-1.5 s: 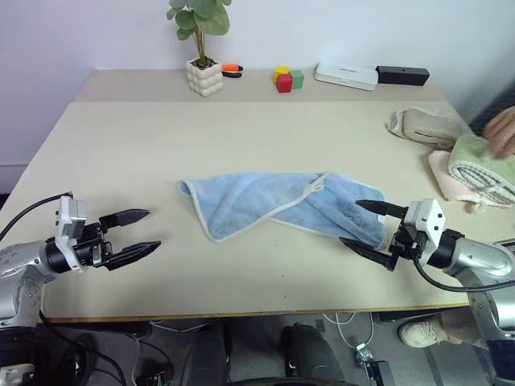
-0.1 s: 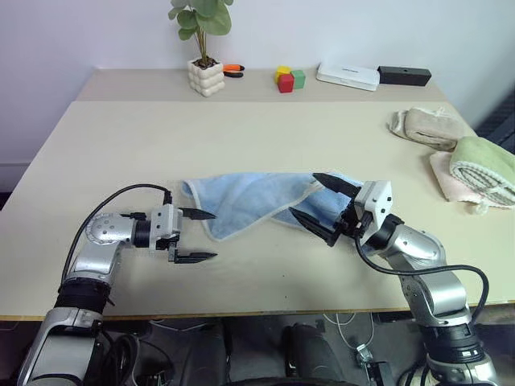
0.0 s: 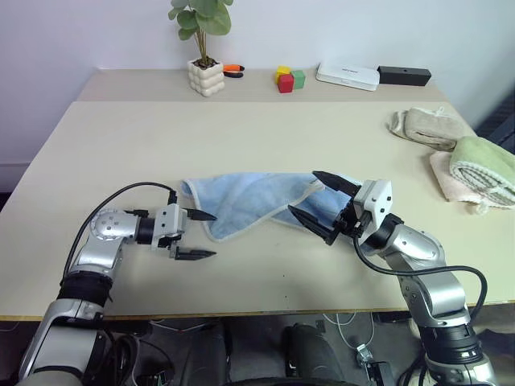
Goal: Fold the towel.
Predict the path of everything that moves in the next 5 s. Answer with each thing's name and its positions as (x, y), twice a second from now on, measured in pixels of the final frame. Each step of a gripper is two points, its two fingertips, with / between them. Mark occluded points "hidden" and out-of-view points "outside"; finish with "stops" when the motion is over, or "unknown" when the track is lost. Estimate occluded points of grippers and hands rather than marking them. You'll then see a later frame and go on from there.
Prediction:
light blue towel: (282, 204) (284, 206) (286, 207) (287, 207) (288, 207) (251, 115) (238, 154) (242, 190) (248, 210) (250, 208) (253, 205)
left gripper: (217, 218)/(216, 253) (206, 220)/(207, 240) (195, 222)/(197, 228) (191, 218)/(193, 223) (188, 211)/(189, 215) (137, 84)/(139, 87) (140, 150)/(141, 155) (135, 201)/(137, 205) (134, 216)/(136, 222) (142, 200)/(146, 204) (150, 183)/(155, 187)
right gripper: (311, 171)/(287, 205) (331, 179)/(317, 199) (350, 187)/(347, 193) (357, 187)/(356, 190) (360, 181)/(359, 184) (360, 73)/(359, 78) (333, 140)/(331, 145) (342, 195)/(338, 202) (358, 216)/(354, 223) (353, 202)/(348, 208) (348, 188)/(343, 193)

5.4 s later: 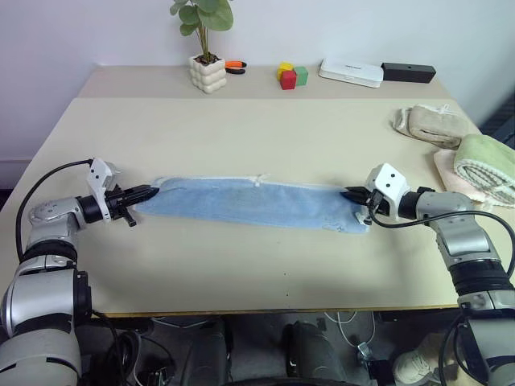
light blue towel: (253, 203) (253, 203) (253, 203) (253, 203) (250, 204) (249, 204) (248, 204) (248, 204) (245, 204) (268, 203) (275, 203)
left gripper: (155, 187)/(159, 189) (147, 179)/(167, 194) (141, 169)/(161, 186) (190, 154)/(197, 157) (188, 163)/(192, 163) (175, 166)/(190, 170) (180, 165)/(192, 183) (184, 172)/(190, 197) (185, 175)/(192, 202) (186, 173)/(193, 199) (185, 171)/(193, 198)
right gripper: (344, 187)/(340, 192) (340, 186)/(336, 192) (351, 170)/(335, 195) (319, 159)/(312, 167) (329, 178)/(326, 181) (360, 174)/(338, 175) (361, 222)/(352, 214) (353, 232)/(348, 221) (346, 223)/(342, 215) (371, 216)/(369, 209) (371, 199)/(367, 195)

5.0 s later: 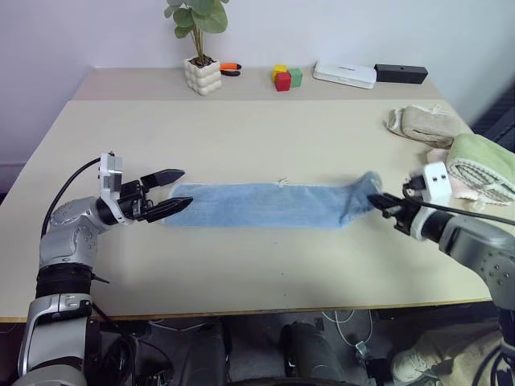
light blue towel: (275, 203) (257, 202) (248, 204) (246, 204) (245, 205) (245, 205) (245, 205) (245, 205) (246, 206) (253, 207) (259, 205)
left gripper: (185, 171)/(193, 198) (184, 176)/(194, 203) (182, 175)/(192, 203) (180, 176)/(191, 203) (182, 174)/(193, 202) (187, 179)/(197, 206) (182, 178)/(193, 193) (179, 188)/(183, 194) (165, 202)/(164, 223) (179, 206)/(177, 224) (186, 191)/(184, 201)
right gripper: (371, 199)/(367, 195) (304, 199)/(299, 200) (279, 209)/(274, 212) (267, 201)/(250, 219) (283, 168)/(274, 176) (278, 186)/(274, 189) (279, 181)/(262, 202) (298, 158)/(279, 189) (304, 158)/(289, 195) (301, 159)/(286, 197) (327, 167)/(311, 204)

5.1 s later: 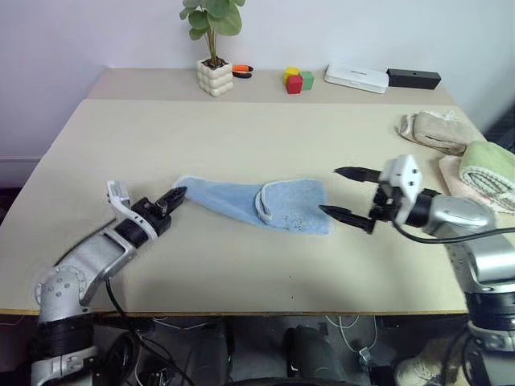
light blue towel: (261, 205) (271, 203) (284, 204) (294, 205) (294, 205) (294, 205) (292, 207) (291, 207) (290, 207) stops
left gripper: (187, 187)/(185, 195) (232, 188)/(233, 197) (285, 200)/(292, 208) (324, 203)/(343, 218) (309, 187)/(320, 195) (293, 172)/(297, 173) (286, 181)/(289, 183) (278, 183)/(282, 184) (245, 162)/(268, 172) (233, 162)/(244, 190) (228, 165)/(237, 197)
right gripper: (334, 170)/(318, 206) (356, 172)/(337, 206) (369, 174)/(346, 207) (373, 170)/(348, 203) (343, 167)/(328, 185) (313, 165)/(308, 167) (314, 183)/(310, 185) (321, 183)/(318, 186) (377, 150)/(343, 153) (348, 182)/(324, 182) (326, 200)/(313, 196)

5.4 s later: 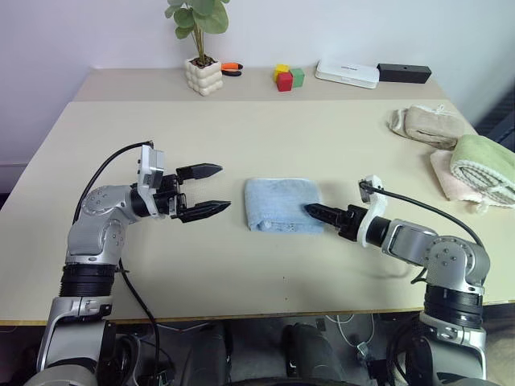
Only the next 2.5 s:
light blue towel: (284, 206) (294, 195) (384, 191) (414, 206) (413, 210) (410, 209)
left gripper: (223, 167)/(231, 203) (224, 164)/(234, 198) (242, 160)/(250, 192) (256, 163)/(260, 197) (257, 167)/(262, 201) (258, 166)/(265, 199)
right gripper: (309, 214)/(304, 207) (314, 203)/(309, 197) (397, 200)/(394, 194) (419, 213)/(419, 207) (405, 223)/(403, 204) (451, 219)/(459, 200)

